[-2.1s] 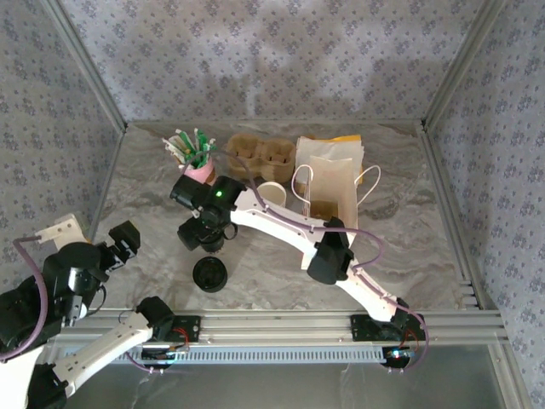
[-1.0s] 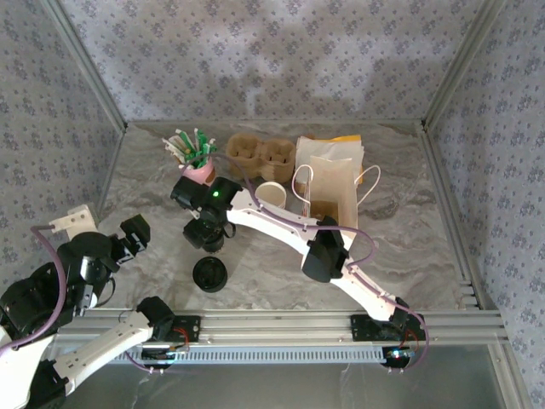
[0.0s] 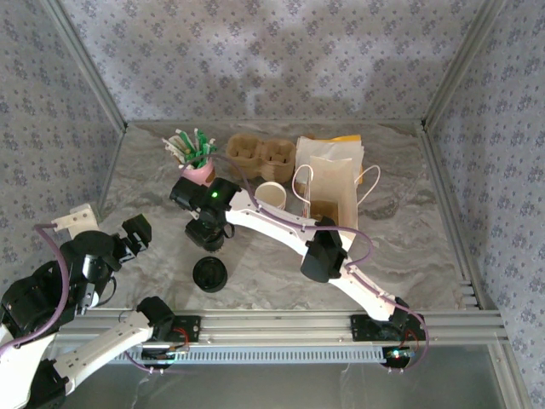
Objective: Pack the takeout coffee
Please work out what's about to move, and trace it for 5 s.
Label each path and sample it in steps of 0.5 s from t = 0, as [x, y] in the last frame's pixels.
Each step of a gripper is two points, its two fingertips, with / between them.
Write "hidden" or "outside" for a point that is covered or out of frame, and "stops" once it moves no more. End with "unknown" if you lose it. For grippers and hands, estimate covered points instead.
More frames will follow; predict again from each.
black lidded coffee cup: [211, 237] [211, 237] [211, 237] [211, 237] [216, 233] [225, 228] [236, 222] [247, 217] [259, 215] [282, 212] [315, 205]
robot's left gripper: [101, 231]/[138, 217] [101, 231]/[138, 216] [101, 230]/[139, 215] [106, 226]/[144, 213] [109, 218]/[148, 206] [112, 215]/[151, 203] [130, 203]/[169, 193] [147, 194]/[185, 186] [159, 189]/[197, 182] [164, 187]/[202, 181] [171, 184]/[209, 178]
robot's right gripper: [201, 236]/[218, 221] [201, 237]/[219, 221] [201, 237]/[219, 220] [202, 236]/[218, 221] [207, 234]/[223, 219] [212, 222]/[230, 207] [226, 212]/[246, 196] [241, 218]/[261, 199] [255, 218]/[276, 198] [282, 223]/[303, 204] [319, 209]/[343, 194]

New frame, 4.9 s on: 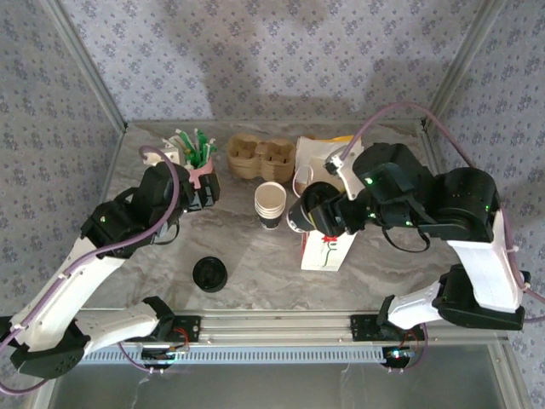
black lidded coffee cup: [313, 207] [332, 190] [336, 183] [333, 194] [333, 210] [331, 213] [329, 215] [326, 217] stops
robot's left gripper: [170, 185]/[208, 179] [176, 182]/[214, 176] [180, 182]/[217, 177] [177, 186]/[213, 181] [173, 189]/[209, 184] [172, 189]/[208, 184] [171, 189]/[207, 184] [170, 188]/[206, 183] [173, 187]/[209, 182] [176, 186]/[212, 182] [182, 184]/[217, 183]
robot's right gripper: [315, 212]/[338, 196] [337, 189]/[363, 181] [331, 180]/[358, 173] [325, 185]/[351, 181] [325, 204]/[351, 202] [322, 210]/[348, 210] [318, 209]/[343, 211] [317, 213]/[341, 215] [318, 217]/[342, 220] stops

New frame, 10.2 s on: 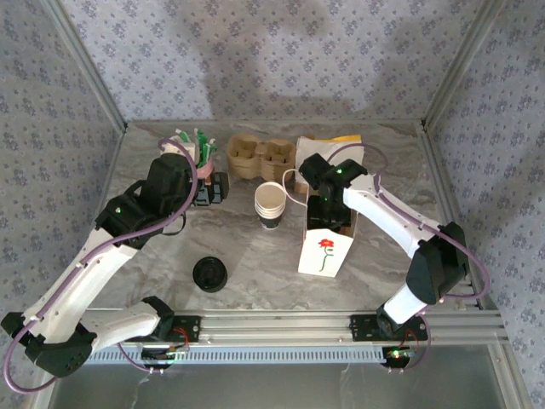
black lidded coffee cup: [324, 222] [323, 221] [322, 221] [321, 218] [320, 211] [320, 204] stops
robot's right gripper: [315, 221]/[337, 223] [316, 221]/[338, 223] [314, 216]/[336, 217] [313, 211]/[335, 213] [313, 204]/[335, 205] [314, 197]/[337, 198] [316, 191]/[339, 192] stops

